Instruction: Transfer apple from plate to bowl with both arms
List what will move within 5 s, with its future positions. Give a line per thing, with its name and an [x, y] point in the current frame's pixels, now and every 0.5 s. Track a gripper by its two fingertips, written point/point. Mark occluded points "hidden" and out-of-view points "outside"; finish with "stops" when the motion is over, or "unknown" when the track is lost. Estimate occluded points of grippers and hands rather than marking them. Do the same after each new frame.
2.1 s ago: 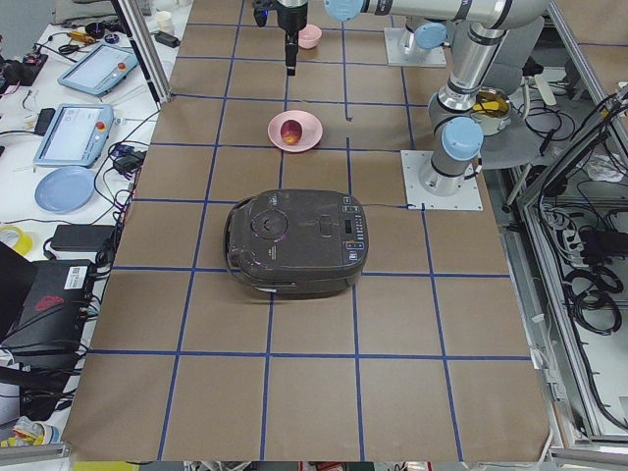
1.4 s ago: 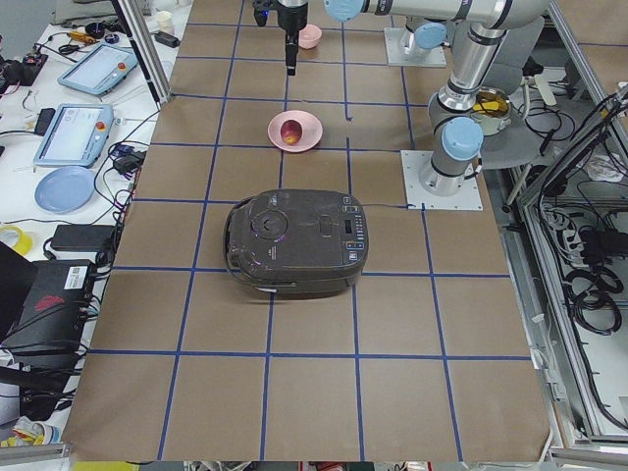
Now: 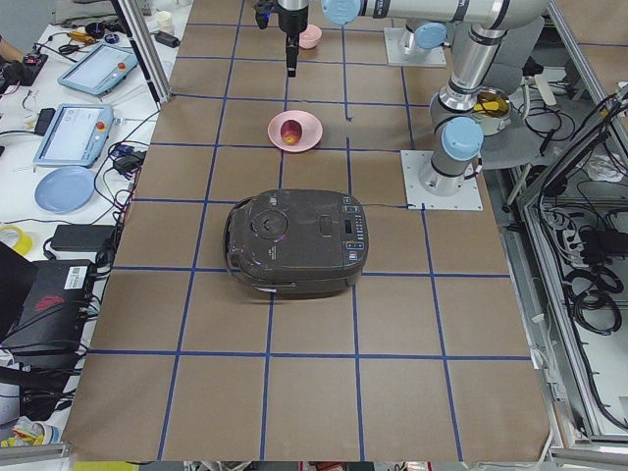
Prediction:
red apple: [291, 132] [291, 132] [291, 132] [291, 132] [291, 132] [291, 132] [291, 131] [290, 131] [290, 131] [288, 127] [286, 120]
robot's left gripper: [292, 79]/[293, 61] [290, 78]/[291, 59] [290, 77]/[291, 59] [289, 79]/[291, 60] [282, 103]/[283, 84] [288, 129]/[288, 111] [290, 140]/[290, 122] [292, 144]/[292, 128] [290, 142]/[290, 129] [288, 138]/[288, 125] [285, 134]/[286, 121]
robot's right gripper: outside outside outside outside outside [300, 11]/[301, 0] [305, 31]/[306, 21] [307, 41]/[308, 33] [308, 39]/[308, 38] [308, 39]/[308, 38] [313, 55]/[313, 55]

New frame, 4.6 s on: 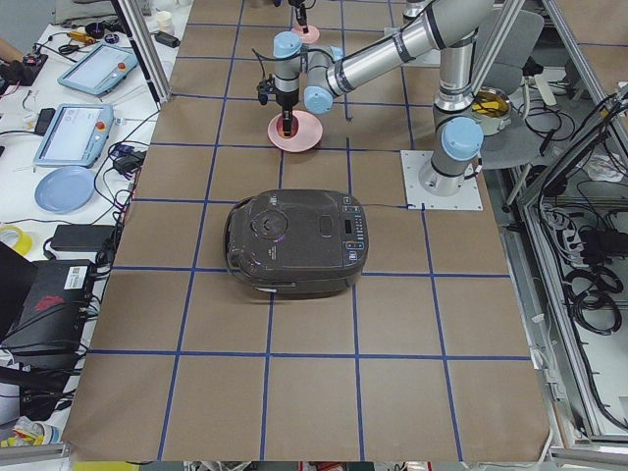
red apple: [287, 126] [286, 118] [285, 110] [286, 97] [293, 82] [302, 67] [306, 67] [310, 68] [315, 69] stops
small pink bowl: [305, 36] [307, 42] [309, 49] [313, 65] [315, 73] stops
robot's left gripper: [287, 138]/[288, 125] [285, 133]/[285, 120] [284, 120]/[286, 107] [285, 109]/[287, 96] [290, 95]/[291, 82] [303, 79]/[302, 66] [312, 74]/[311, 62] [312, 73]/[311, 62] [315, 76]/[314, 65] [316, 78]/[314, 66] [314, 74]/[313, 61]
robot's right gripper: [308, 41]/[308, 40] [315, 60]/[315, 59] [318, 71]/[318, 71] [317, 72]/[316, 68] [305, 52]/[305, 43] [295, 16]/[298, 6] [294, 5]/outside [294, 2]/outside [294, 2]/outside outside outside

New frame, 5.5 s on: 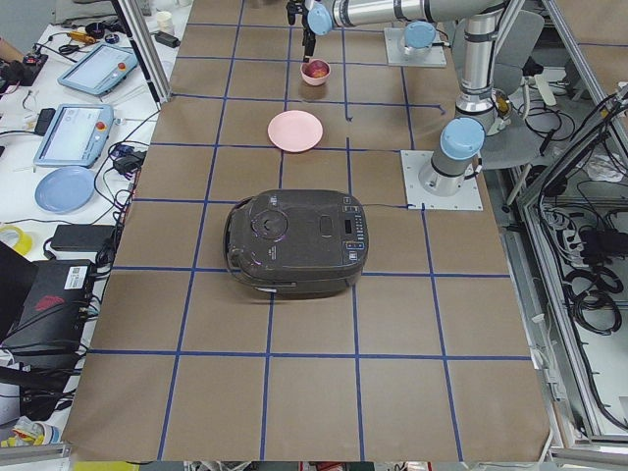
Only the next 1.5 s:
robot's left gripper: [306, 66]/[305, 51] [297, 75]/[297, 60] [296, 81]/[297, 63] [302, 79]/[304, 61]

